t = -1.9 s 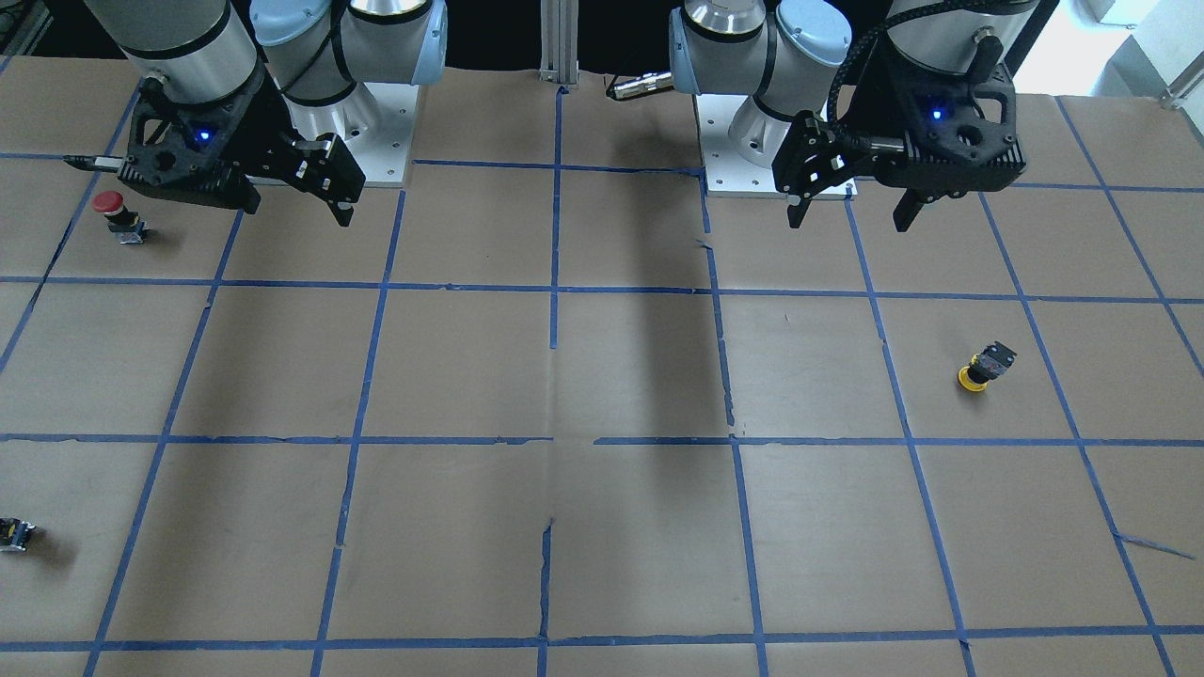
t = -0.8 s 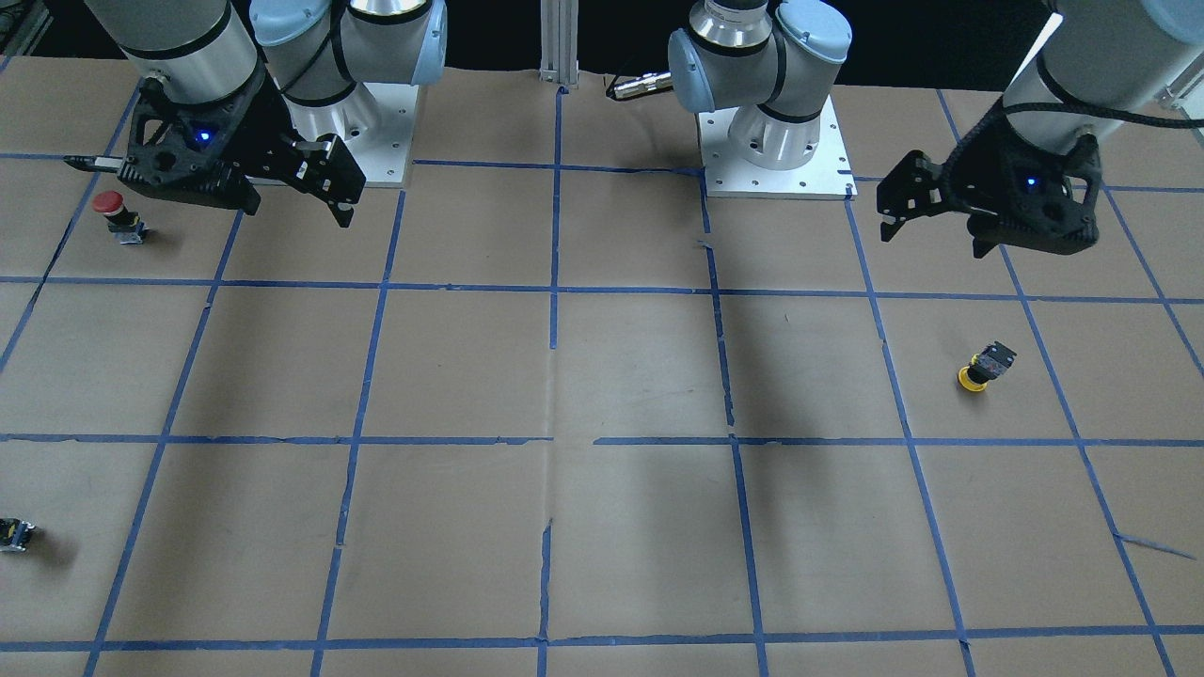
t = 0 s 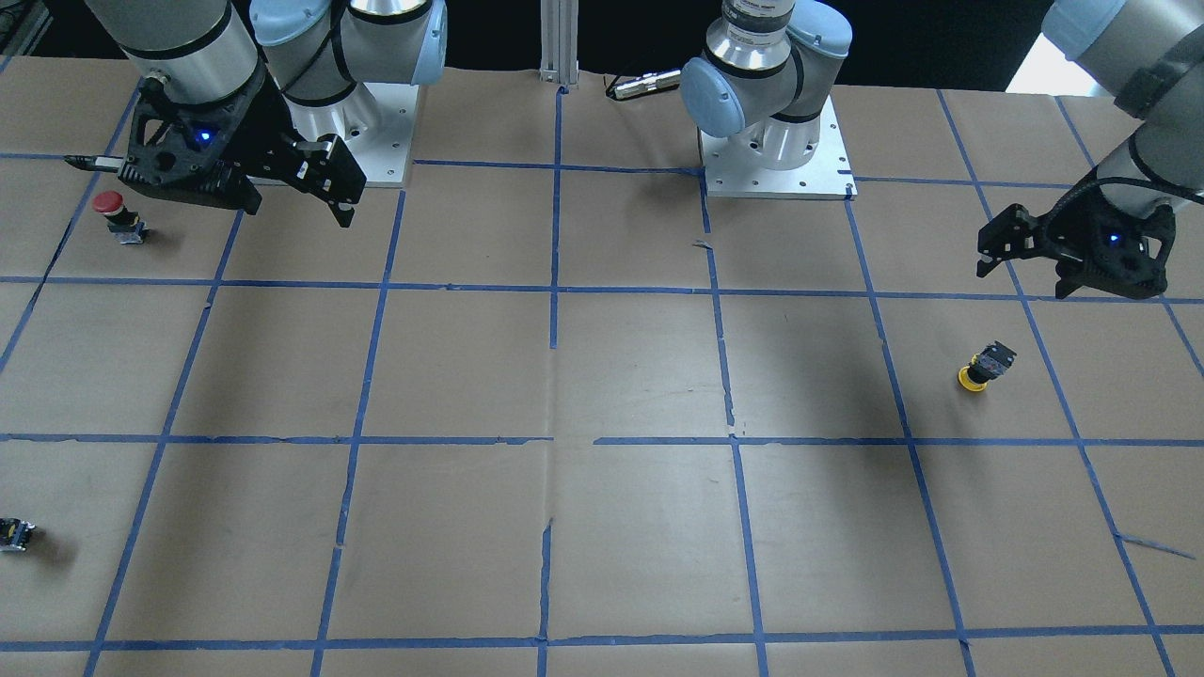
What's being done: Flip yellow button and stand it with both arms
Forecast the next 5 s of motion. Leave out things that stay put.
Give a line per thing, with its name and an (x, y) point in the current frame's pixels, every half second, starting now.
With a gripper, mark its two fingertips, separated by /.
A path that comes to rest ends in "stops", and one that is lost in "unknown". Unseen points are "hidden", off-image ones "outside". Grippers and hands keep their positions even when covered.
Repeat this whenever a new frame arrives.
yellow push button: (986, 367) (986, 367) (986, 367) (986, 367) (986, 367) (986, 367) (973, 367) (936, 355) (842, 318) (708, 268) (617, 207)
robot's left gripper: (1053, 291)/(981, 272) (1051, 328)/(985, 305) (1046, 369)/(984, 335) (1026, 375)/(970, 340) (1017, 373)/(969, 342) (1012, 369)/(977, 346) (1008, 367)/(984, 350) (961, 360)/(938, 339) (874, 322)/(852, 296) (733, 271)/(710, 248) (633, 205)/(614, 175)
robot's right gripper: (345, 221)/(261, 209) (337, 220)/(252, 207) (334, 218)/(249, 205) (322, 237)/(235, 223) (334, 247)/(248, 234) (330, 248)/(243, 237) (328, 252)/(242, 240) (330, 252)/(244, 240) (335, 253)/(251, 240) (367, 263)/(306, 232) (386, 254)/(364, 213)

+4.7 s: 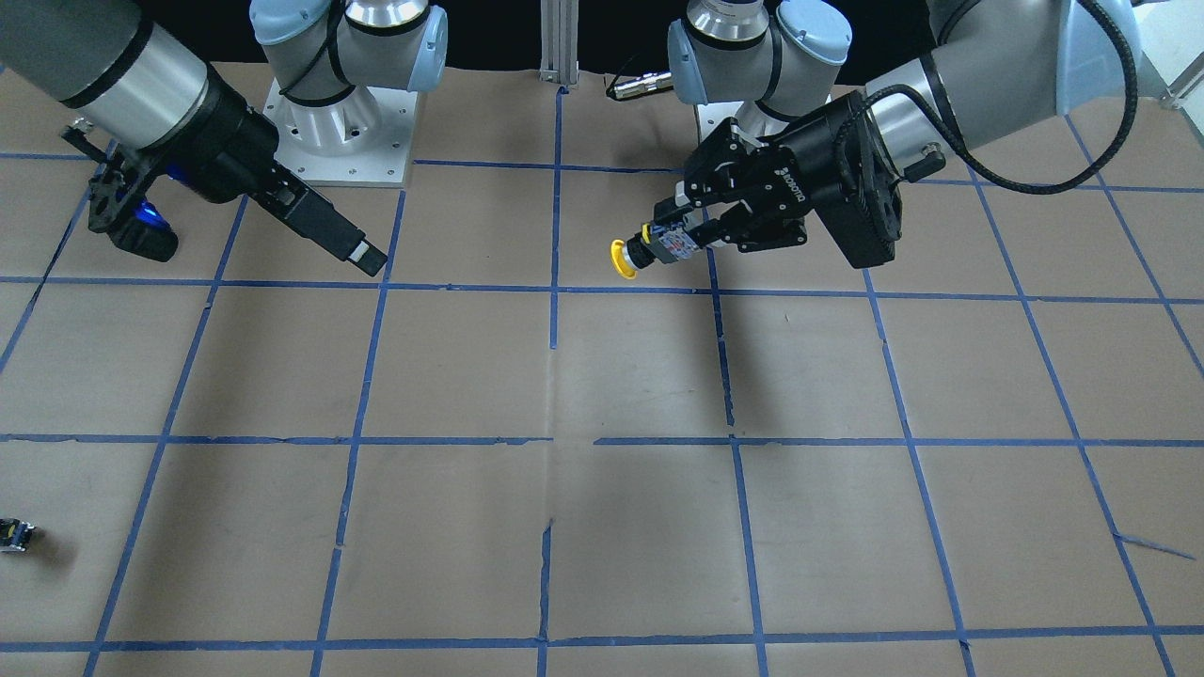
yellow push button: (653, 246) (591, 178) (532, 114) (523, 100) (515, 88) (515, 88) (516, 91) (517, 94) (513, 100) (506, 109) (495, 120)
robot's left gripper: (680, 243)/(658, 219) (606, 179)/(591, 145) (555, 119)/(546, 75) (539, 97)/(534, 48) (538, 101)/(534, 53) (538, 103)/(535, 55) (538, 105)/(535, 56) (538, 109)/(535, 61) (538, 110)/(535, 62) (543, 126)/(538, 59) (561, 145)/(552, 48)
robot's right gripper: (379, 264)/(336, 229) (401, 241)/(387, 199) (428, 207)/(429, 168) (437, 165)/(444, 132) (445, 115)/(455, 88) (472, 118)/(476, 88) (489, 106)/(491, 83) (495, 96)/(497, 78) (497, 96)/(499, 82) (496, 98)/(498, 83) (474, 117)/(477, 102)

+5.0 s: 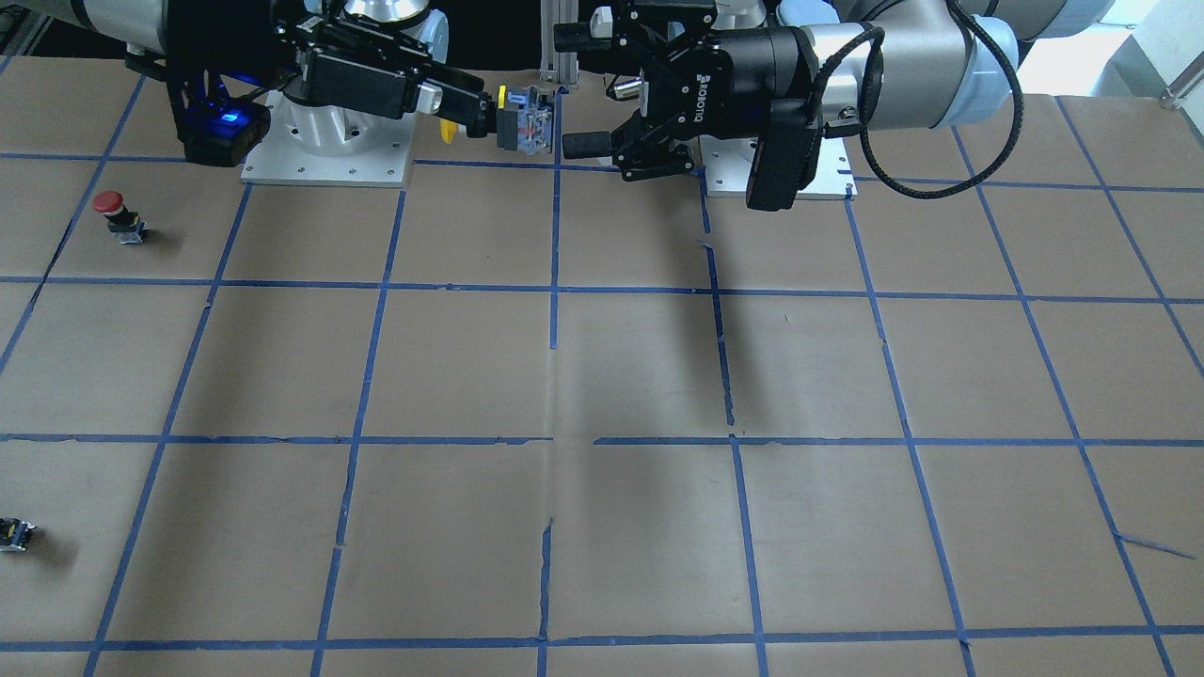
yellow push button: (499, 117) (375, 222) (259, 303) (155, 335) (101, 351) (65, 361) stops
robot's left gripper: (560, 144)/(552, 46) (620, 247)/(576, 184) (725, 311)/(659, 284) (836, 297)/(757, 292) (873, 249)/(789, 250) (878, 242)/(791, 239) (895, 228)/(806, 225) stops
robot's right gripper: (476, 114)/(480, 100) (344, 218)/(351, 201) (262, 305)/(252, 287) (148, 337)/(136, 315) (73, 347)/(65, 321) (58, 370)/(54, 343) (60, 371)/(56, 345) (60, 372)/(56, 344) (55, 377)/(48, 331) (12, 373)/outside (20, 353)/outside

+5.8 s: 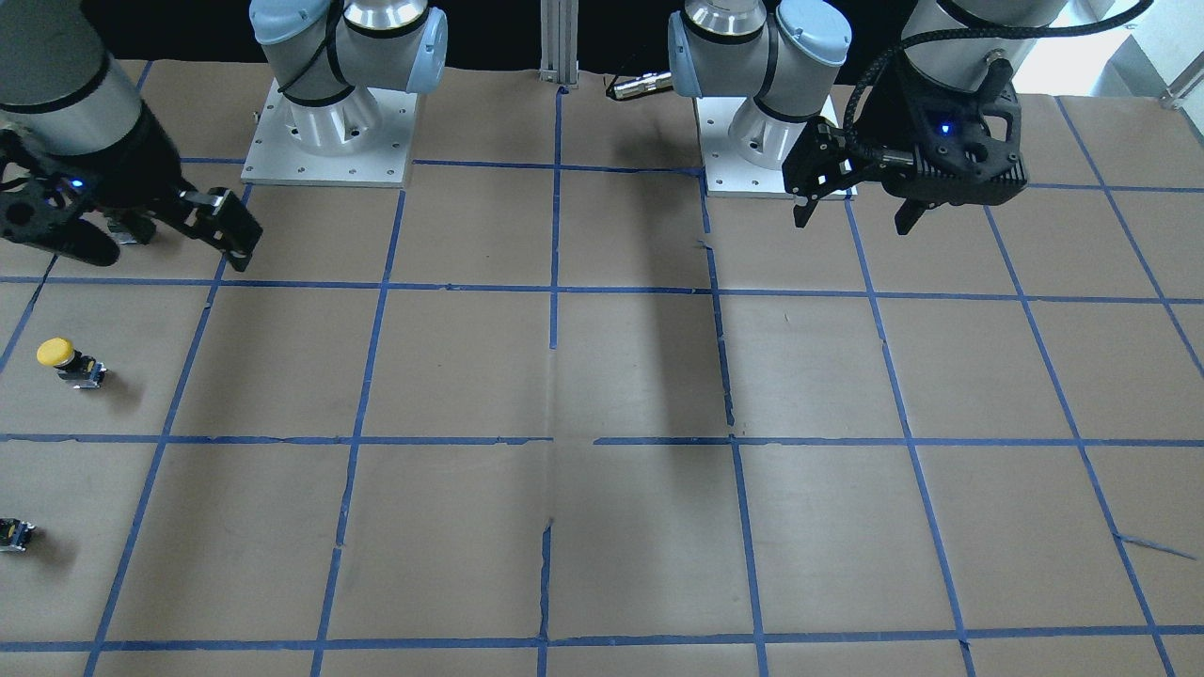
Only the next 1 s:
robot's right gripper: (241, 263)/(154, 237) (321, 211)/(233, 203) (314, 203)/(227, 192)

